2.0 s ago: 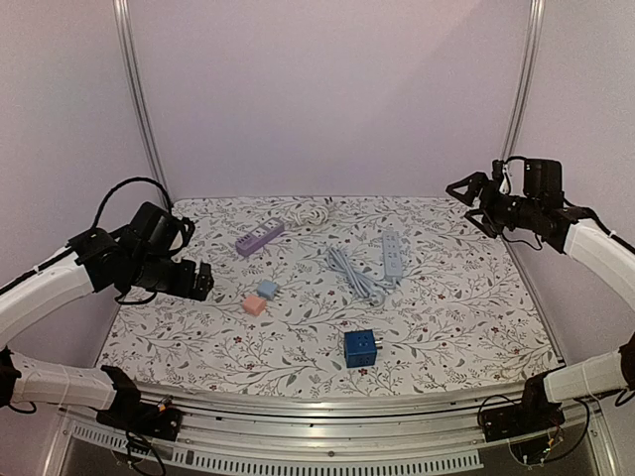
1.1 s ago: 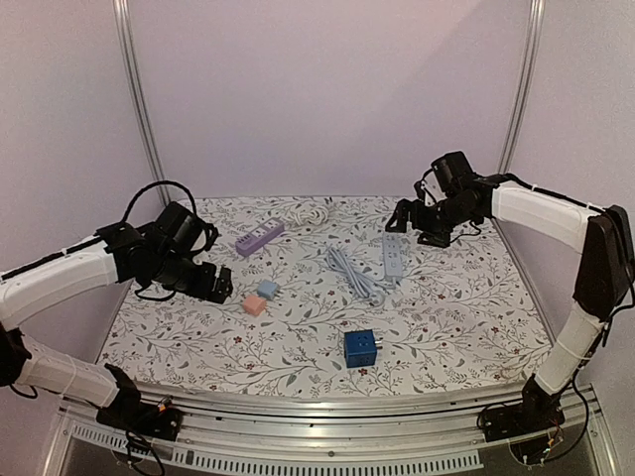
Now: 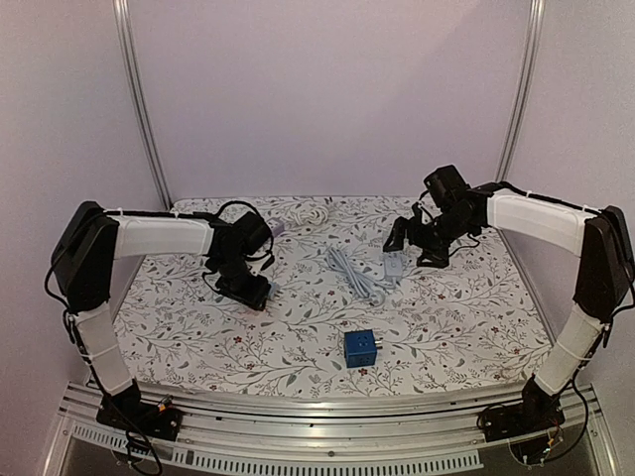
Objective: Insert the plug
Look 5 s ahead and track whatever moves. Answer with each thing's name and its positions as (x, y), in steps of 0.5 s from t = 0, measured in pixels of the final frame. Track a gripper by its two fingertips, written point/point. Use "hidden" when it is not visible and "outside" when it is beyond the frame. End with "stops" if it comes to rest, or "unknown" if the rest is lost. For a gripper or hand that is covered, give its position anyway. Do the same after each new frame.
pink cube plug: hidden (258, 306) (268, 313) (270, 315) (270, 315) hidden hidden hidden (269, 307) stops
robot's left gripper: (243, 300)/(263, 309) (249, 303)/(264, 308) (259, 312)/(278, 314) (255, 288)/(281, 300) (269, 293)/(279, 322) (270, 306)/(274, 333) (267, 303)/(270, 324) (266, 303)/(272, 316) (270, 289)/(289, 310) (243, 285)/(259, 306) (254, 295)/(266, 313)
robot's right gripper: (385, 249)/(417, 263) (382, 243)/(414, 257) (383, 244)/(414, 259) (384, 246)/(416, 261) (390, 254)/(423, 269) (392, 263)/(425, 279) (390, 258)/(422, 272) stops

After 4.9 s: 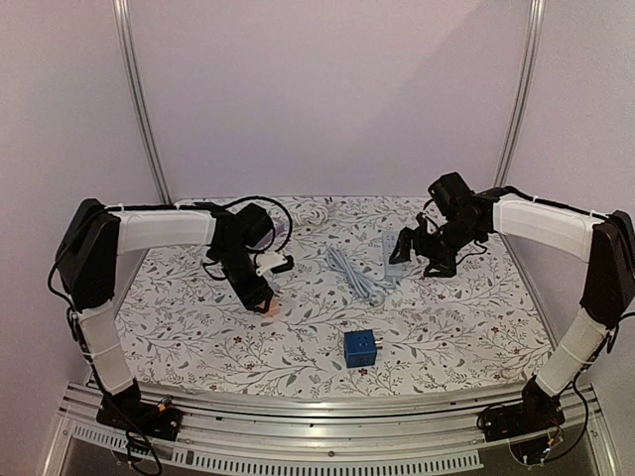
pink cube plug: (269, 307) (270, 308) (271, 308) (273, 289) (291, 263) (315, 271) (323, 272) (327, 278) (330, 280) (332, 284) (334, 287)
robot's left gripper: (253, 294)/(266, 312) (256, 303)/(267, 319) (261, 306)/(268, 318) (264, 286)/(273, 297) (289, 266)/(300, 276) (309, 276)/(320, 286) (317, 273)/(328, 283) (318, 280)/(329, 290) (318, 279)/(329, 291) (321, 284)/(332, 297) (321, 286)/(332, 300)
robot's right gripper: (391, 261)/(423, 274) (387, 261)/(420, 274) (390, 264)/(423, 276) (387, 259)/(419, 274) (358, 251)/(386, 271) (331, 243)/(357, 265) (320, 261)/(341, 277) (321, 264)/(333, 272) (318, 271)/(331, 281) (321, 276)/(331, 283) (325, 283)/(332, 288)

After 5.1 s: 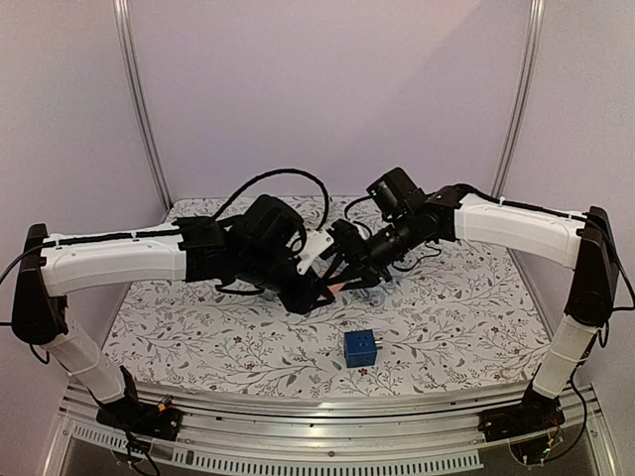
pink cube plug: (334, 288) (347, 273) (366, 238) (389, 179) (396, 209) (399, 238) (404, 247) (401, 250) (400, 250) stops
robot's left gripper: (320, 284)/(333, 301) (298, 254)/(327, 287) (238, 220)/(280, 232) (234, 213)/(276, 221) (213, 211)/(254, 220) (209, 230)/(248, 240) (207, 236)/(245, 245) (208, 237)/(247, 246) (209, 238)/(248, 247) (213, 241)/(252, 251) (214, 241)/(252, 251)
robot's right gripper: (325, 283)/(333, 288) (342, 272)/(352, 275) (361, 232)/(372, 235) (386, 174)/(396, 178) (391, 207)/(400, 210) (394, 236)/(403, 237) (401, 244)/(410, 246) (397, 247)/(406, 248) (396, 247)/(404, 248) stops

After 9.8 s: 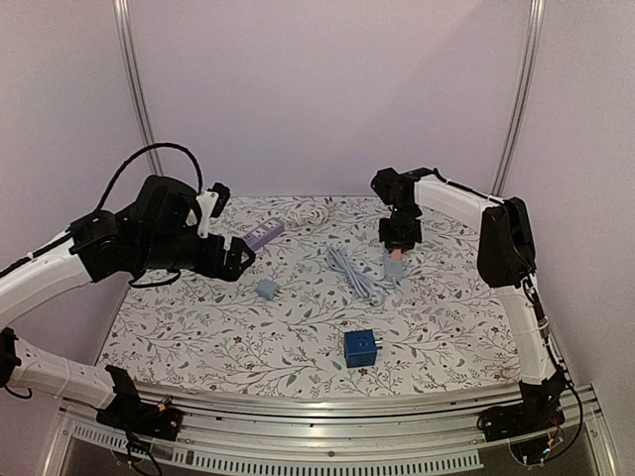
robot's left gripper: (216, 248)/(254, 257) (219, 245)/(258, 257) (216, 244)/(254, 256) (206, 247)/(245, 257) (198, 255)/(236, 264) (203, 265)/(242, 274) (245, 288)/(281, 301) (303, 293)/(326, 329) (341, 307)/(351, 345) (349, 322)/(355, 362) (355, 333)/(357, 356)
robot's right gripper: (393, 253)/(403, 253) (393, 256)/(403, 256) (393, 252)/(402, 253) (392, 251)/(402, 252) (385, 248)/(413, 251) (384, 223)/(420, 228) (400, 243)/(438, 248) (404, 257)/(442, 266) (406, 256)/(444, 267) (406, 258)/(444, 270) (403, 261)/(440, 272)

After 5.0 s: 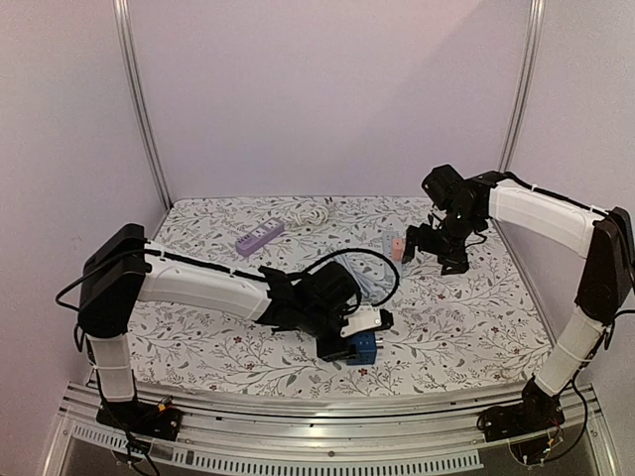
pink cube plug: (397, 249) (396, 251) hidden hidden hidden (401, 255) (370, 272) (342, 293) (336, 296) stops
dark blue cube adapter: (361, 347) (343, 323) (303, 301) (271, 288) (265, 286) (268, 283) (258, 275) (252, 271) (252, 266) (254, 252) (257, 227)
gray-blue power strip: (393, 256) (393, 256) (393, 256) (393, 256) (395, 258) (391, 257) (357, 277) (331, 300) (329, 305) stops
bundled gray-blue cord: (357, 277) (357, 277) (357, 277) (357, 277) (366, 285) (384, 314) (370, 330) (356, 342) stops
robot's left gripper: (355, 333)/(357, 357) (337, 314)/(342, 341) (280, 286)/(294, 313) (253, 278)/(269, 303) (245, 276)/(262, 300) (251, 271)/(269, 295) (246, 266)/(265, 286) (227, 262)/(248, 276) (231, 262)/(253, 270) (232, 255)/(251, 251) (244, 235)/(256, 215)
robot's right gripper: (403, 261)/(441, 273) (390, 254)/(427, 265) (382, 263)/(415, 269) (384, 270)/(407, 273) (391, 273)/(407, 272) (401, 282)/(413, 273) (368, 299)/(373, 285) (351, 314)/(353, 300) (347, 318)/(354, 284) (342, 293)/(355, 258) (300, 242)/(323, 216)

